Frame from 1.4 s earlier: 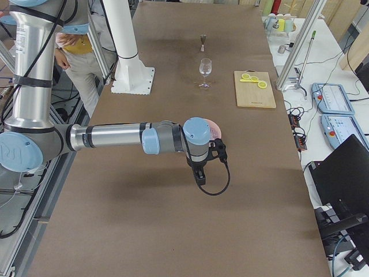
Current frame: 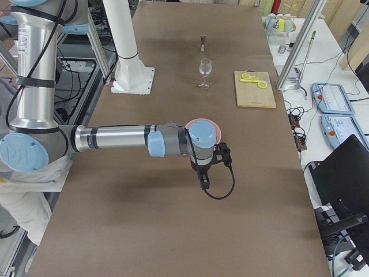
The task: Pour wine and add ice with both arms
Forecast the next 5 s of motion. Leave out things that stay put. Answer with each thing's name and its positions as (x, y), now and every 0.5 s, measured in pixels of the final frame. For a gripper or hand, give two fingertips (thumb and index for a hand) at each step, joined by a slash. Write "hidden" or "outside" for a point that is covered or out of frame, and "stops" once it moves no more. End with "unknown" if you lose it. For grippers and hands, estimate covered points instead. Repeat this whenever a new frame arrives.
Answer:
robot's left gripper: outside outside outside outside outside outside (212, 6)/(206, 10) (207, 15)/(199, 18) (205, 24)/(196, 26) (205, 31)/(196, 33) (206, 35)/(197, 37)
robot's right gripper: (198, 167)/(203, 186) (203, 173)/(209, 192) (204, 176)/(210, 196) (205, 176)/(210, 195) (207, 172)/(213, 191) (206, 171)/(213, 190) (202, 173)/(209, 192) stops

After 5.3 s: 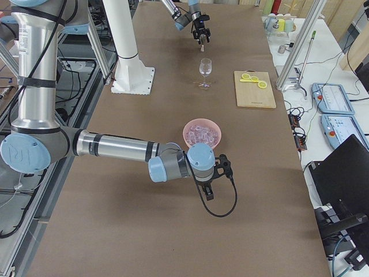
steel jigger: (203, 43) (203, 43) (203, 44) (204, 44) (207, 43) (208, 42) (209, 43) (209, 44) (211, 43) (213, 42) (215, 46)
robot's left gripper: (205, 36)/(197, 38) (202, 38)/(197, 39) (200, 39)/(198, 40) (202, 39)/(200, 40) (203, 38)/(201, 38) (205, 37)/(203, 38) (205, 38)/(204, 39) (205, 40)/(203, 41) (209, 36)/(208, 36) (211, 35)/(209, 36) (212, 42)/(210, 42)

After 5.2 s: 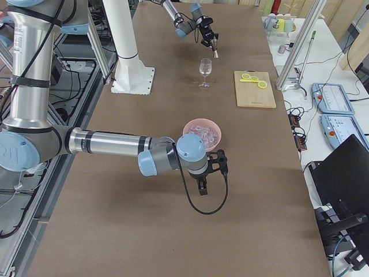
steel jigger: (215, 48) (213, 51) (212, 54) (211, 56) (214, 55) (217, 54) (221, 52) stops
robot's left gripper: (213, 44)/(211, 45) (214, 43)/(212, 45) (211, 46)/(209, 47) (210, 52)/(208, 53) (212, 51)/(210, 52) (218, 47)/(216, 48) (219, 45)/(217, 47) (215, 47)/(213, 49) (214, 45)/(213, 47) (216, 44)/(215, 46) (219, 43)/(218, 45)
robot's right gripper: (201, 169)/(205, 190) (199, 170)/(202, 191) (197, 171)/(200, 192) (196, 172)/(199, 193) (196, 172)/(198, 193) (196, 172)/(198, 193) (195, 173)/(197, 194) (193, 172)/(195, 192) stops

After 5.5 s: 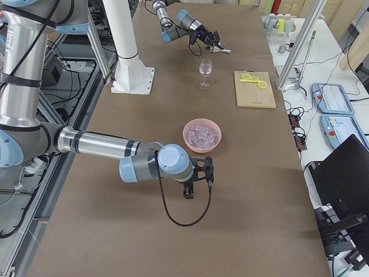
steel jigger: (221, 50) (222, 49) (223, 48) (222, 47) (220, 46) (218, 45) (218, 45) (219, 44) (220, 42) (222, 36) (222, 32)
robot's left gripper: (220, 43)/(219, 45) (221, 42)/(220, 44) (222, 40)/(221, 42) (223, 39)/(222, 41) (220, 40)/(219, 42) (217, 38)/(216, 40) (216, 39)/(215, 41) (216, 39)/(215, 42) (221, 34)/(219, 36) (222, 27)/(221, 28) (217, 26)/(217, 27)

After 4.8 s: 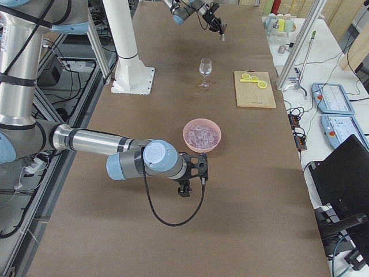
steel jigger: (223, 32) (221, 32) (218, 31) (218, 33) (217, 34) (216, 36) stops
robot's left gripper: (220, 26)/(219, 28) (215, 24)/(215, 25) (214, 26)/(214, 27) (213, 27)/(213, 28) (213, 29)/(213, 30) (212, 30)/(212, 31) (212, 29)/(212, 31) (212, 26)/(210, 31) (210, 23)/(208, 27) (217, 14)/(216, 18) outside/(222, 5)

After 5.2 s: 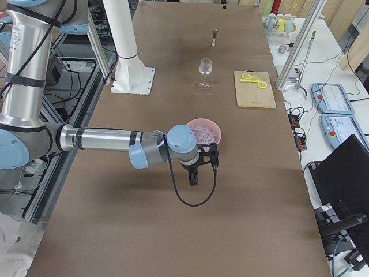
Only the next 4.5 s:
clear ice cube: (201, 139) (201, 139) (201, 139) (201, 139) (201, 139) (201, 138) (203, 128) (205, 116) (204, 91) (203, 66)
hand on the right: outside (1, 130)/(6, 129) (9, 83)/(15, 85) outside outside outside outside outside outside outside
robot's left gripper: outside/(221, 2) outside stops
robot's right gripper: (195, 160)/(196, 181) (206, 136)/(208, 153) (203, 125)/(204, 139) (200, 125)/(202, 138) (198, 130)/(199, 139) (198, 132)/(199, 141) (199, 132)/(199, 136) (204, 109)/(205, 113) (205, 71)/(204, 75) (203, 57)/(202, 61)

